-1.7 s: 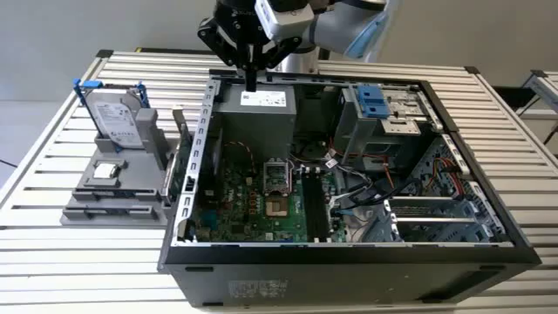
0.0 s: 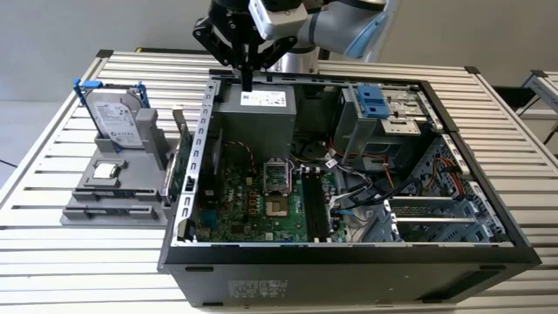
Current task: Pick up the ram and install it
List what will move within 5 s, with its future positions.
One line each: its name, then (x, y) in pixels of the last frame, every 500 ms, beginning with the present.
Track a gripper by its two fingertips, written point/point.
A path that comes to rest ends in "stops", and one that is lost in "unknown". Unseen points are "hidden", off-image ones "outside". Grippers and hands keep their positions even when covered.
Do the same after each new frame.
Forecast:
gripper: (249, 88)/(249, 88) (245, 88)/(245, 88) (241, 88)/(241, 88) (237, 88)/(237, 88) (234, 87)/(234, 87) (230, 87)/(230, 87) (227, 87)/(227, 87) (223, 87)/(223, 87) (220, 87)/(220, 87) (216, 87)/(216, 87) (211, 87)/(211, 87)

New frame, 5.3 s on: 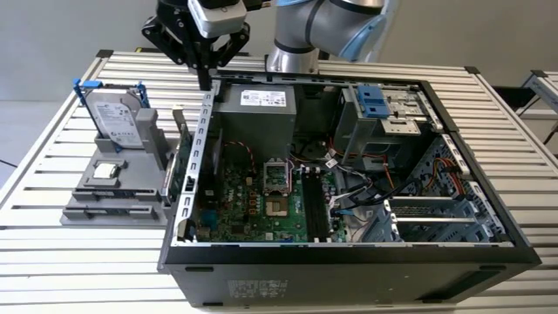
gripper: (209, 87)/(209, 87) (204, 87)/(204, 87) (199, 87)/(199, 87) (194, 86)/(194, 86) (190, 86)/(190, 86) (185, 86)/(185, 86) (180, 86)/(180, 86) (175, 86)/(175, 86) (170, 86)/(170, 86) (165, 86)/(165, 86) (161, 85)/(161, 85)

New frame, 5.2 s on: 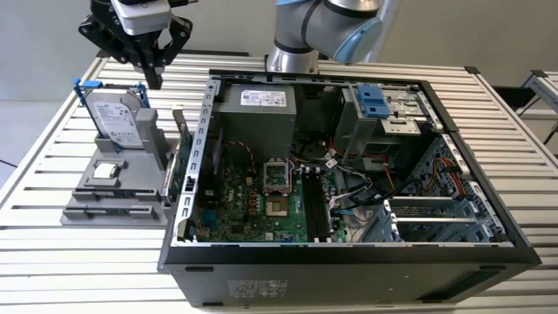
gripper: (158, 85)/(158, 85) (154, 85)/(154, 85) (149, 85)/(149, 85) (145, 85)/(145, 85) (140, 85)/(140, 85) (133, 85)/(133, 85) (126, 84)/(126, 84) (119, 84)/(119, 84) (113, 84)/(113, 84) (107, 84)/(107, 84) (102, 84)/(102, 84)

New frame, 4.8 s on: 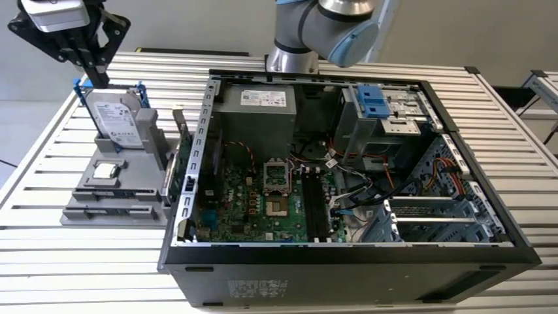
gripper: (104, 84)/(104, 84) (99, 84)/(99, 84) (95, 84)/(95, 84) (92, 84)/(92, 84) (89, 84)/(89, 84) (86, 84)/(86, 84) (83, 84)/(83, 84) stops

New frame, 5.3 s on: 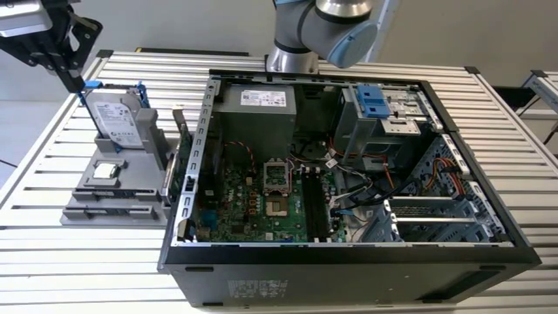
gripper: (78, 88)/(78, 88) (77, 90)/(77, 90) (75, 93)/(75, 93) (74, 95)/(74, 95) (72, 98)/(72, 98) (71, 100)/(71, 100) (69, 103)/(69, 103) (68, 106)/(68, 106) (67, 109)/(67, 109) (65, 111)/(65, 111) (64, 113)/(64, 113)

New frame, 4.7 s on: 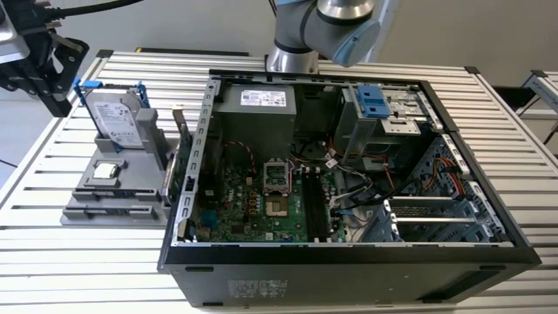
gripper: (65, 112)/(65, 112) (63, 115)/(63, 115) (61, 118)/(61, 118) (59, 121)/(59, 121) (58, 122)/(58, 122) (58, 123)/(58, 123) stops

